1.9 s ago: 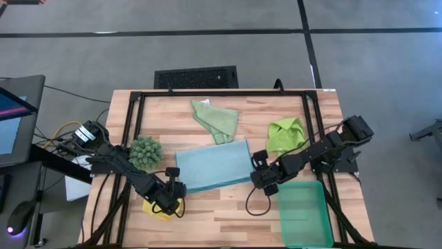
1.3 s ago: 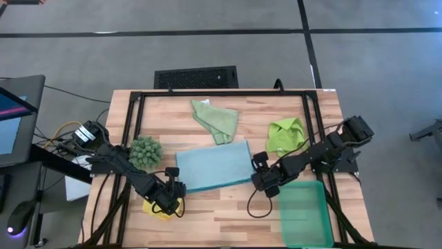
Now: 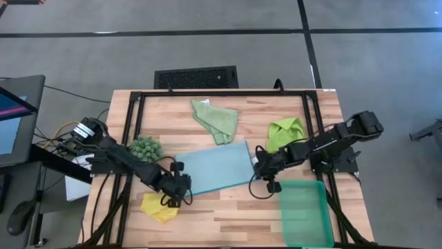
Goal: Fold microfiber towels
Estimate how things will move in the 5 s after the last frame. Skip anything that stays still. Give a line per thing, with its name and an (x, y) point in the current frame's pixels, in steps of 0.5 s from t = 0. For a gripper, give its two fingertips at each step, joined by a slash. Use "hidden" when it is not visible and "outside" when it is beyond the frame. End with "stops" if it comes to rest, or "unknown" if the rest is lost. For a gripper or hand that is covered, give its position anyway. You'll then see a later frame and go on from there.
light blue microfiber towel: (215, 168) (215, 168) (218, 170) (218, 170) (222, 166) (231, 161) (240, 158) (240, 162) (240, 171) (240, 181) (233, 196)
robot's left gripper: (186, 187)/(186, 187) (191, 168)/(191, 168) (190, 170)/(190, 170) (193, 161)/(193, 161) (200, 165)/(200, 165) (195, 177)/(195, 177) (206, 170)/(206, 170) (205, 172)/(205, 172) (208, 185)/(208, 185) (220, 211)/(220, 211) (222, 231)/(222, 231)
robot's right gripper: (257, 180)/(257, 178) (245, 167)/(245, 167) (252, 167)/(252, 166) (255, 166)/(255, 165) (253, 148)/(253, 147) (247, 159)/(247, 159) (230, 164)/(231, 163) (210, 176)/(210, 176) (220, 199)/(220, 198) (245, 169)/(245, 168) (235, 173)/(236, 172)

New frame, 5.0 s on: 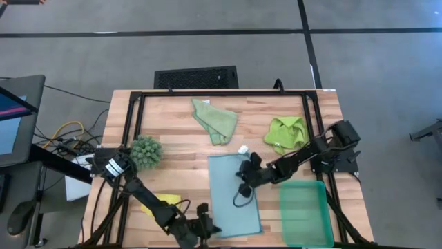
light blue microfiber towel: (233, 196) (234, 196) (221, 184) (221, 183) (225, 180) (228, 177) (231, 175) (231, 175) (232, 176) (233, 180) (235, 185)
robot's left gripper: (222, 231)/(222, 231) (215, 172)/(215, 172) (209, 151)/(209, 151) (213, 143)/(213, 143) (215, 142)/(215, 142) (209, 141)/(209, 141) (219, 196)/(219, 196) (212, 206)/(210, 212) (215, 204)/(213, 212) (213, 207)/(211, 212) (215, 225)/(215, 226)
robot's right gripper: (235, 173)/(236, 172) (240, 155)/(241, 154) (242, 147)/(243, 147) (237, 152)/(237, 152) (241, 138)/(241, 137) (235, 174)/(235, 172) (238, 211)/(234, 202) (251, 212)/(248, 206) (250, 206)/(250, 205) (251, 207)/(250, 206) (260, 222)/(259, 221)

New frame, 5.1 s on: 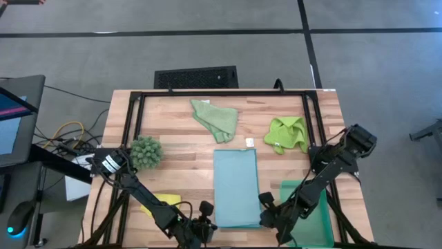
light blue microfiber towel: (236, 188) (236, 194) (236, 194) (236, 194) (236, 194) (238, 201) (239, 197) (239, 187) (238, 183) stops
robot's left gripper: (216, 228)/(216, 228) (216, 228)/(215, 228) (215, 228)/(215, 228) (216, 227)/(216, 227) (217, 227)/(217, 227) (219, 238)/(219, 238) (221, 217)/(221, 217) (219, 179)/(219, 179) (217, 169)/(217, 169) (215, 163)/(215, 163) (214, 165)/(214, 165)
robot's right gripper: (261, 224)/(261, 224) (260, 232)/(258, 227) (262, 242)/(256, 228) (259, 241)/(254, 227) (257, 232)/(256, 228) (264, 238)/(263, 237) (264, 214)/(263, 214) (257, 176)/(257, 176) (253, 165)/(254, 164) (252, 163)/(252, 162) (249, 163)/(249, 163)

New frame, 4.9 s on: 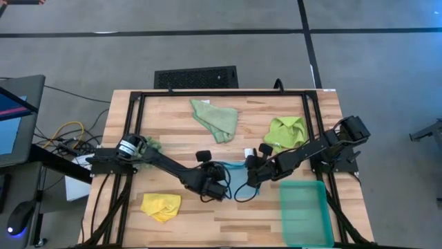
light blue microfiber towel: (238, 180) (238, 179) (238, 178) (237, 178) (237, 177) (236, 176) (235, 175) (235, 170) stops
robot's left gripper: (213, 164)/(213, 164) (212, 166)/(212, 166) (214, 159)/(214, 160) (217, 159)/(219, 166) (219, 170)/(221, 177) (213, 174)/(215, 181) (216, 165)/(219, 171) (214, 154)/(216, 159) (218, 155)/(220, 158) (217, 155)/(219, 158) (208, 148)/(210, 150)
robot's right gripper: (250, 163)/(250, 162) (249, 163)/(250, 163) (251, 160)/(252, 159) (251, 165)/(251, 165) (251, 160)/(252, 158) (250, 157)/(253, 151) (237, 168)/(239, 162) (237, 152)/(238, 150) (239, 151)/(240, 149) (234, 153)/(237, 146) (245, 150)/(246, 148)

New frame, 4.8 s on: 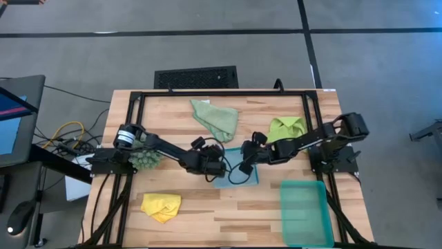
light blue microfiber towel: (234, 168) (232, 166) (230, 164) (231, 168) (232, 171) (236, 171) (239, 171) (240, 170) (239, 171) (239, 174) (240, 176)
robot's left gripper: (213, 149)/(215, 152) (207, 149)/(209, 152) (208, 154)/(210, 157) (213, 153)/(215, 156) (217, 164)/(219, 167) (216, 154)/(218, 157) (213, 166)/(214, 169) (212, 154)/(213, 157) (228, 190)/(227, 194) (223, 194)/(222, 198) (220, 164)/(222, 169)
robot's right gripper: (241, 153)/(243, 148) (245, 148)/(246, 146) (239, 158)/(239, 156) (242, 169)/(243, 168) (248, 168)/(248, 167) (253, 172)/(254, 172) (252, 161)/(252, 160) (254, 166)/(254, 166) (255, 168)/(255, 167) (255, 171)/(255, 170) (248, 152)/(251, 147)

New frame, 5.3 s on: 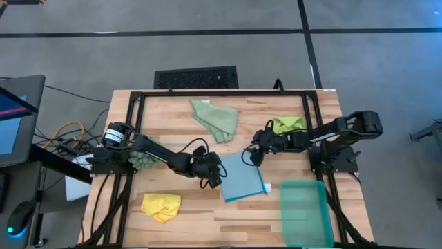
robot's left gripper: (216, 161)/(220, 168) (215, 158)/(219, 165) (215, 159)/(217, 163) (219, 159)/(221, 161) (221, 156)/(221, 156) (219, 154)/(221, 158) (221, 149)/(225, 158) (230, 152)/(232, 160) (232, 160)/(232, 163) (232, 162)/(232, 162) (232, 164)/(232, 164)
robot's right gripper: (247, 150)/(251, 143) (245, 154)/(248, 147) (246, 153)/(248, 149) (247, 153)/(249, 149) (249, 154)/(249, 154) (248, 156)/(248, 156) (248, 165)/(248, 165) (248, 169)/(248, 168) (249, 168)/(249, 167) (252, 161)/(252, 160) (252, 156)/(254, 149)

